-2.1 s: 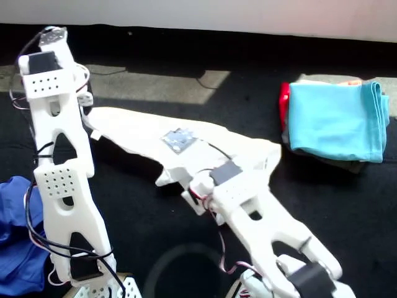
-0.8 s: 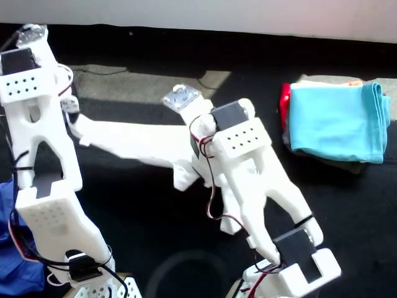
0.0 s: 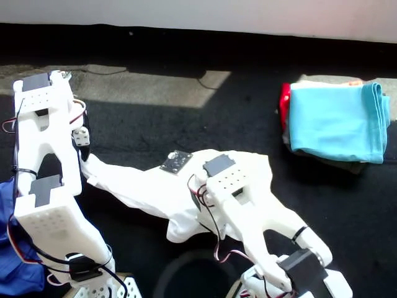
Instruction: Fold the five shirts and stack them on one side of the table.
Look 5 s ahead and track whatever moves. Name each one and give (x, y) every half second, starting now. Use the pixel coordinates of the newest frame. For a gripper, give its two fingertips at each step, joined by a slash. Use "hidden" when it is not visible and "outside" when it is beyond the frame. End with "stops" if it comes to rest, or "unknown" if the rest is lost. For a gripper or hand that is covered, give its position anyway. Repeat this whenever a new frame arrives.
white printed T-shirt: (194, 191) (194, 191) (194, 192) (194, 193) (200, 184) (214, 163) (223, 165) (222, 167) (223, 170) (221, 179) (221, 180)
left gripper: (82, 163)/(86, 161) (82, 163)/(86, 161) (82, 163)/(86, 161) (82, 163)/(86, 161) (88, 160)/(92, 158) (102, 153)/(105, 152) (127, 178)/(131, 178) (117, 188)/(138, 189) (121, 214)/(133, 219) (118, 202)/(129, 206) (125, 210)/(136, 214)
right gripper: (209, 227)/(220, 219) (215, 232)/(234, 220) (206, 236)/(223, 225) (202, 236)/(212, 230) (218, 218)/(223, 214) (252, 176)/(258, 173) (265, 160)/(270, 158) (261, 163)/(266, 161) (261, 163)/(266, 161) (265, 183)/(271, 181) (264, 186)/(270, 184)

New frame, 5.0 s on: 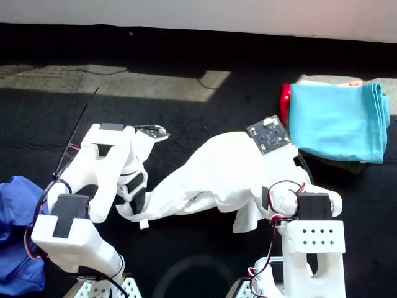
white printed T-shirt: (221, 180) (216, 169) (200, 131) (182, 108) (175, 145) (185, 162) stops
left gripper: (125, 210)/(136, 214) (116, 180)/(120, 180) (79, 110)/(83, 107) (61, 106)/(64, 102) (81, 154)/(85, 151) (89, 175)/(93, 172) (90, 177)/(94, 175) (91, 179)/(95, 177) stops
right gripper: (264, 186)/(270, 184) (263, 172)/(269, 170) (258, 111)/(264, 109) (246, 87)/(251, 84) (210, 154)/(216, 150) (215, 200)/(222, 197) (212, 204)/(222, 199) (209, 209)/(222, 202) (207, 211)/(222, 203) (211, 205)/(220, 200) (218, 202)/(224, 199)

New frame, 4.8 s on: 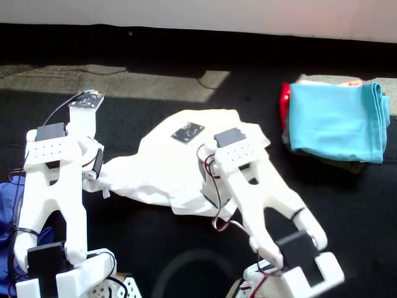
white printed T-shirt: (184, 163) (187, 169) (189, 176) (189, 177) (189, 177) (187, 172) (184, 165) (182, 154) (183, 124) (177, 156) (171, 182)
left gripper: (92, 181)/(96, 179) (92, 181)/(96, 179) (92, 181)/(96, 179) (92, 181)/(96, 179) (92, 181)/(96, 179) (90, 172)/(93, 170) (86, 162)/(90, 159) (78, 143)/(83, 141) (53, 93)/(59, 91) (79, 153)/(84, 152) (101, 212)/(113, 217)
right gripper: (213, 201)/(219, 198) (224, 215)/(230, 212) (212, 247)/(218, 243) (213, 245)/(220, 240) (214, 243)/(223, 237) (232, 212)/(240, 207) (255, 175)/(262, 171) (279, 132)/(285, 130) (306, 71)/(314, 68) (281, 108)/(288, 106) (264, 153)/(271, 151)

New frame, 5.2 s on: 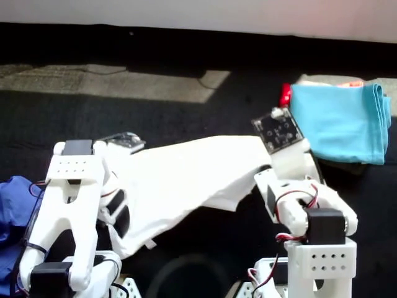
white printed T-shirt: (169, 186) (176, 188) (177, 186) (177, 184) (177, 184) (177, 184) (177, 184) (177, 184) (179, 179) (190, 162) (193, 130)
left gripper: (106, 227)/(122, 238) (120, 226)/(139, 238) (120, 212)/(137, 224) (122, 202)/(139, 214) (141, 234)/(163, 248) (144, 238)/(167, 252) (151, 241)/(167, 248) (156, 242)/(163, 244) (157, 230)/(162, 231) (123, 166)/(128, 165) (77, 107)/(82, 106)
right gripper: (264, 167)/(271, 165) (281, 160)/(288, 158) (283, 148)/(290, 146) (285, 138)/(292, 136) (284, 139)/(290, 137) (284, 139)/(290, 137) (284, 139)/(290, 137) (284, 139)/(290, 137) (284, 139)/(290, 137) (296, 106)/(303, 103) (327, 58)/(339, 55)

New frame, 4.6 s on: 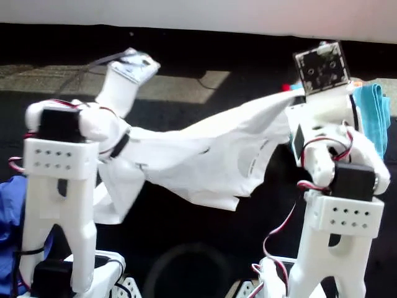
white printed T-shirt: (192, 158) (193, 123) (201, 124) (214, 159) (206, 157) (192, 144) (183, 125) (183, 140) (185, 153) (187, 160) (187, 166)
left gripper: (115, 151)/(120, 149) (68, 97)/(73, 95) (34, 91)/(40, 89) (20, 130)/(27, 126) (39, 118)/(45, 115) (63, 93)/(68, 90) (79, 64)/(84, 62) (92, 86)/(96, 85) (91, 118)/(95, 118) (88, 150)/(93, 150) (92, 172)/(96, 173)
right gripper: (299, 97)/(306, 95) (334, 48)/(347, 45) (360, 66)/(373, 61) (382, 131)/(392, 129) (355, 97)/(366, 94) (318, 46)/(329, 42) (284, 27)/(291, 25) (254, 70)/(260, 68) (248, 102)/(254, 100) (250, 126)/(256, 124) (254, 170)/(260, 168)

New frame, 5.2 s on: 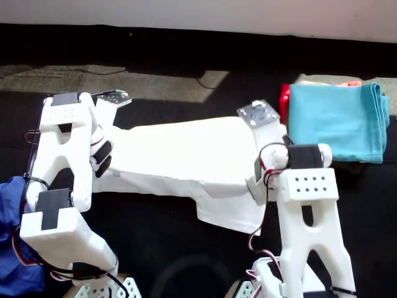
white printed T-shirt: (187, 168) (188, 169) (188, 169) (186, 166) (184, 162) (182, 159) stops
left gripper: (94, 177)/(98, 178) (98, 184)/(103, 185) (102, 185)/(107, 186) (102, 161)/(107, 162) (102, 137)/(107, 137) (97, 117)/(102, 117) (91, 113)/(95, 112) (86, 117)/(91, 116) (74, 112)/(79, 111) (82, 131)/(86, 130) (99, 167)/(104, 166)
right gripper: (256, 192)/(262, 191) (254, 211)/(260, 210) (253, 220)/(258, 218) (250, 185)/(255, 184) (247, 151)/(252, 149) (249, 125)/(254, 124) (249, 120)/(254, 118) (249, 119)/(254, 117) (260, 109)/(266, 107) (246, 110)/(251, 108) (228, 123)/(234, 120)

